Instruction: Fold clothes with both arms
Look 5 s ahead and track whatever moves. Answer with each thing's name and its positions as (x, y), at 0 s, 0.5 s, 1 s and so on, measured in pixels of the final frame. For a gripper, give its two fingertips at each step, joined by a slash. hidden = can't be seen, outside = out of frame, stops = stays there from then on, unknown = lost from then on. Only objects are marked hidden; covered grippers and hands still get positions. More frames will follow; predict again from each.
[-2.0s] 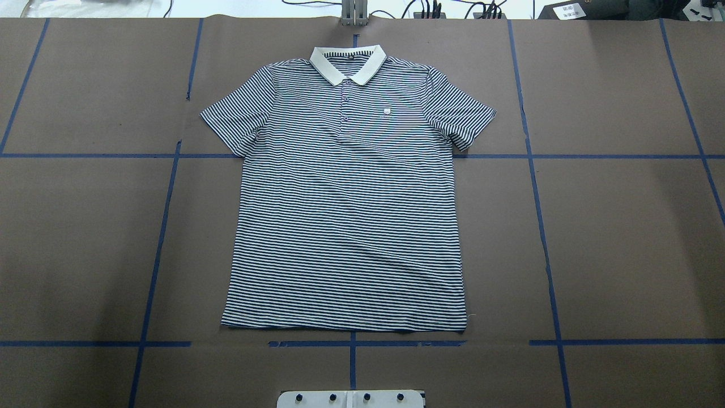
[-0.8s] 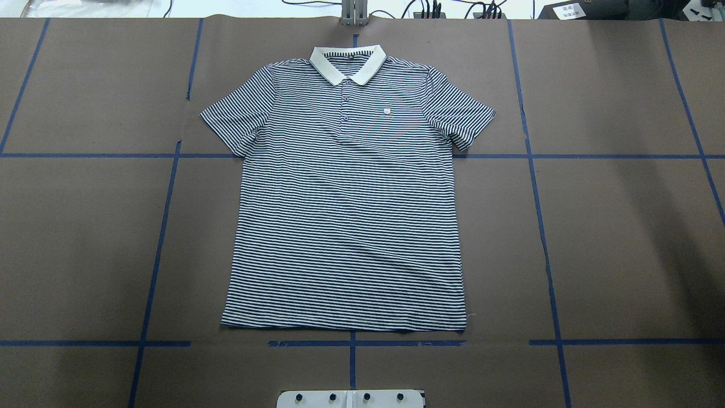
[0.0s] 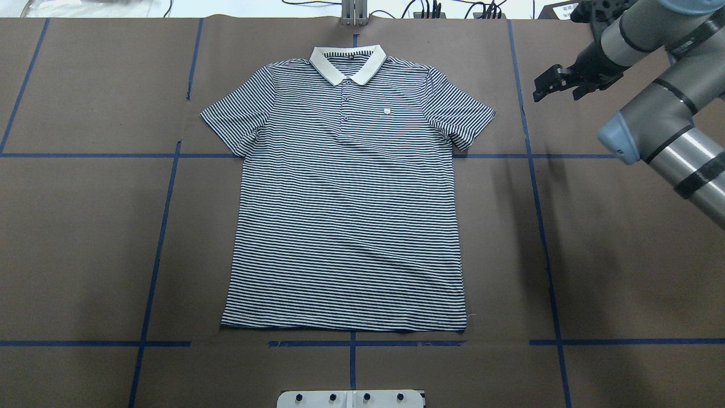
robot's right gripper: (517, 101)/(553, 100) (476, 107)/(513, 106) (472, 113)/(508, 112) (477, 116)/(508, 114) (485, 116)/(495, 116) (483, 110)/(483, 110) (453, 97)/(454, 97) (410, 83)/(410, 83) (385, 99)/(385, 99) (375, 100)/(399, 98) (389, 86)/(427, 86)

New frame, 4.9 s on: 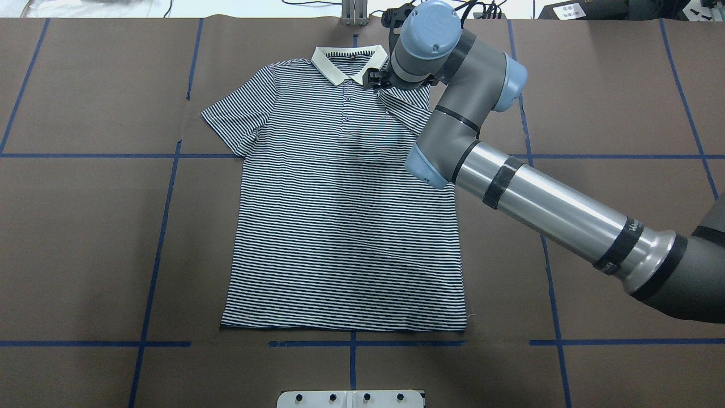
robot's left gripper: outside outside outside outside outside outside outside/(4, 55) (82, 79)/(125, 79) (169, 109)/(207, 104) (190, 113)/(226, 109) (195, 113)/(228, 109)
robot's right gripper: (383, 86)/(422, 85) (408, 99)/(445, 100) (412, 113)/(443, 113) (423, 117)/(424, 117) (411, 119)/(412, 119) (387, 140)/(402, 139) (362, 141)/(400, 139) (388, 114)/(431, 119) (468, 99)/(515, 100) (487, 104)/(534, 103) (486, 104)/(534, 104)

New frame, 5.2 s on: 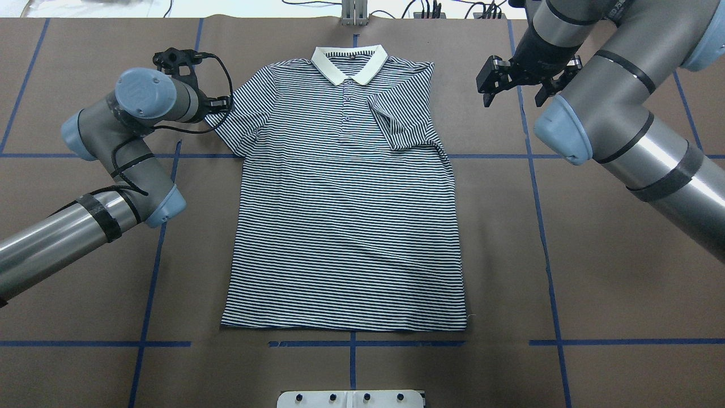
robot's left gripper: (196, 113)/(227, 110) (204, 111)/(224, 110) (226, 105)/(227, 105) (281, 86)/(281, 86) (300, 87)/(307, 85) (297, 92)/(330, 82) (269, 122)/(309, 113) (228, 151)/(272, 145) (220, 157)/(265, 152) stops
robot's right gripper: (486, 104)/(533, 104) (485, 105)/(532, 104) (485, 107)/(532, 107) (487, 111)/(534, 110) (485, 114)/(531, 113) (481, 121)/(528, 120) (470, 179)/(515, 183) (435, 267)/(478, 276) (430, 305)/(474, 313) (433, 310)/(476, 318) (435, 313)/(476, 320)

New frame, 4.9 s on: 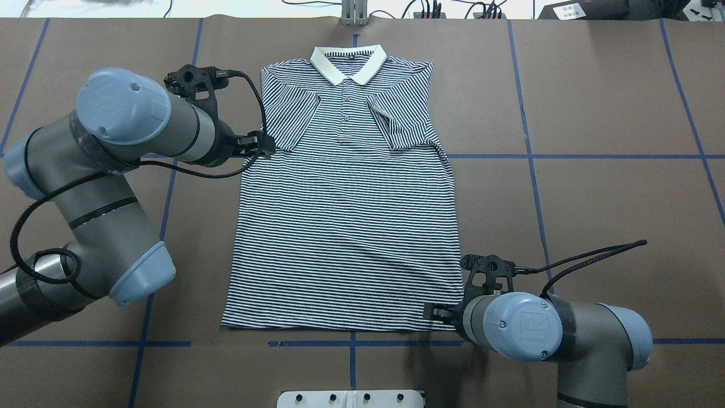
striped polo shirt: (346, 197) (346, 197) (346, 197) (346, 197) (346, 197) (346, 197) (346, 197) (346, 197) (346, 197) (346, 199) (348, 213)
robot's left gripper: (223, 159)/(268, 154) (223, 158)/(268, 153) (223, 159)/(268, 154) (222, 198)/(266, 189) (208, 278)/(252, 264) (212, 315)/(254, 298) (210, 318)/(252, 302) (210, 320)/(249, 305) (225, 318)/(238, 313) (234, 321)/(235, 321) (233, 336)/(234, 336)
robot's right gripper: (435, 312)/(477, 320) (442, 315)/(471, 321) (459, 319)/(460, 319) (460, 314)/(461, 314) (458, 310)/(459, 310) (456, 309)/(457, 309) (454, 307)/(455, 307) (454, 306)/(455, 306) (455, 305)/(455, 305) (456, 304)/(457, 305) (466, 317)/(467, 318)

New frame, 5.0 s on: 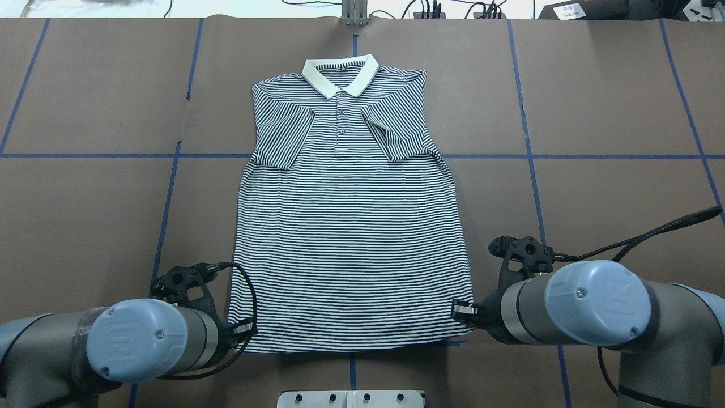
striped polo shirt: (348, 214) (357, 265) (356, 244) (354, 218) (351, 201) (349, 191) stops
robot's left gripper: (234, 341)/(235, 341) (228, 406)/(229, 406) (232, 375)/(234, 374) (231, 264)/(232, 263) (234, 181)/(235, 180) (230, 140)/(230, 140) (227, 143)/(228, 143) (238, 140)/(239, 140) (244, 142)/(246, 141) (214, 125)/(250, 113) (201, 117)/(243, 106)
robot's right gripper: (468, 322)/(469, 322) (504, 386)/(505, 386) (488, 331)/(489, 331) (467, 211)/(468, 210) (457, 136)/(457, 136) (440, 110)/(441, 110) (444, 110)/(445, 110) (441, 110)/(441, 110) (435, 119)/(449, 117) (422, 130)/(458, 126) (441, 170)/(483, 170)

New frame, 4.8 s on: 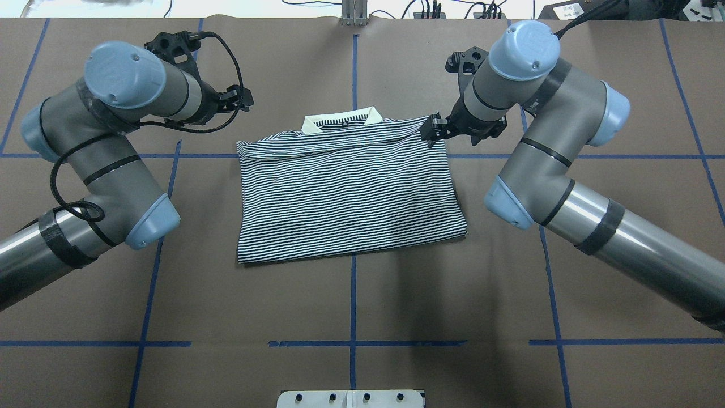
striped polo shirt: (349, 189) (349, 189) (349, 189) (349, 189) (349, 190) (355, 197) (382, 226) (409, 255) (417, 263) stops
robot's left gripper: (205, 120)/(245, 108) (200, 116)/(243, 105) (204, 118)/(247, 106) (207, 120)/(249, 108) (207, 121)/(249, 109) (207, 121)/(250, 108) (212, 123)/(255, 110) (226, 138)/(269, 126) (246, 178)/(287, 165) (276, 283)/(314, 262) (280, 306)/(315, 286)
robot's right gripper: (429, 144)/(469, 142) (446, 203)/(489, 203) (445, 232)/(486, 230) (446, 236)/(483, 234) (453, 236)/(468, 235) (456, 233)/(457, 233) (487, 270)/(489, 270) (517, 350)/(519, 350) (502, 359)/(541, 361) (473, 315)/(521, 321) (469, 303)/(517, 310)

